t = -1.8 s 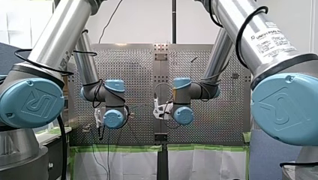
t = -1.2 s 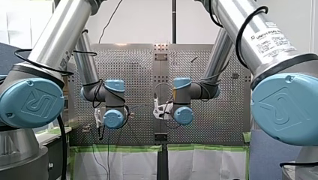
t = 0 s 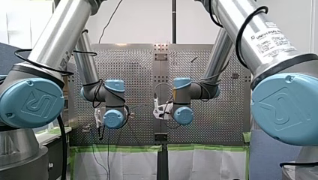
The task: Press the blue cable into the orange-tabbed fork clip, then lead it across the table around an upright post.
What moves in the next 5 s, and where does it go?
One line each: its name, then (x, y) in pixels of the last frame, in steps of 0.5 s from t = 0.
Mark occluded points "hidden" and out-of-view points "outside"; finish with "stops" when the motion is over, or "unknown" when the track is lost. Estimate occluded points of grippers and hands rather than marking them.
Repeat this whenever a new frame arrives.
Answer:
blue cable: (108, 141) (108, 141) (108, 141) (108, 141) (108, 141) (108, 141) (106, 142) (108, 143) (109, 148) (110, 149) (110, 146)
robot's left gripper: (125, 110) (125, 110) (125, 110) (125, 110) (125, 110) (125, 110) (125, 110) (129, 110) (129, 123) (127, 127) (125, 116)
robot's right gripper: (171, 106) (171, 106) (171, 106) (171, 106) (171, 106) (171, 106) (168, 117) (168, 117) (168, 117) (171, 117) (168, 108)

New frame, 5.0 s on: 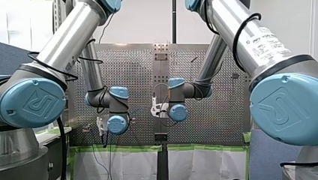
blue cable: (110, 146) (106, 142) (100, 145) (96, 147) (96, 150) (94, 153) (95, 154) (95, 154) (95, 153) (96, 151) (97, 148)
robot's left gripper: (125, 116) (121, 109) (115, 114) (109, 117) (107, 122) (105, 128) (106, 132) (107, 132) (107, 134) (107, 130) (110, 122)
robot's right gripper: (168, 108) (163, 115) (160, 122) (154, 130) (151, 128) (151, 132) (151, 130) (155, 130) (157, 132) (156, 129) (159, 125)

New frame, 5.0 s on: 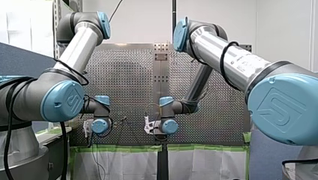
blue cable: (97, 148) (99, 147) (100, 146) (100, 146) (102, 147) (104, 145) (105, 146) (105, 147) (107, 147) (108, 147) (109, 148)
robot's left gripper: (110, 122) (111, 119) (112, 118) (113, 120) (113, 121) (115, 119) (115, 124) (114, 124) (113, 125) (110, 133) (110, 133)
robot's right gripper: (159, 125) (160, 125) (160, 125) (160, 125) (160, 124) (160, 121) (165, 119) stops

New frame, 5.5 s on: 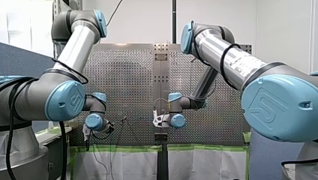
robot's left gripper: (111, 128) (112, 126) (120, 112) (119, 110) (118, 116) (119, 119) (120, 122) (118, 126) (118, 125) (119, 121) (119, 121)

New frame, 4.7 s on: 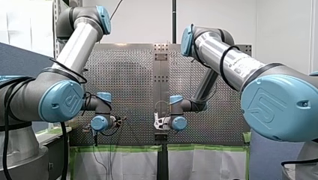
robot's left gripper: (119, 121) (119, 121) (121, 121) (130, 119) (138, 124) (139, 117) (134, 119) (131, 122) stops

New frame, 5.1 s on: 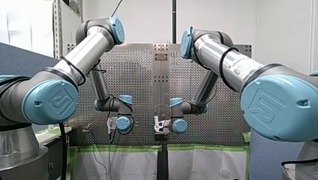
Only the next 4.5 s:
blue cable: (109, 148) (109, 148) (112, 147) (117, 144) (117, 141) (118, 138) (118, 135) (118, 132) (119, 129) (120, 126)
robot's left gripper: (130, 121) (130, 122) (132, 119) (133, 108) (136, 100) (137, 90) (139, 78) (142, 75) (142, 67) (144, 59)
robot's right gripper: (166, 124) (166, 124) (166, 119) (166, 108) (167, 95) (168, 81) (170, 73) (172, 67) (173, 63) (174, 56)

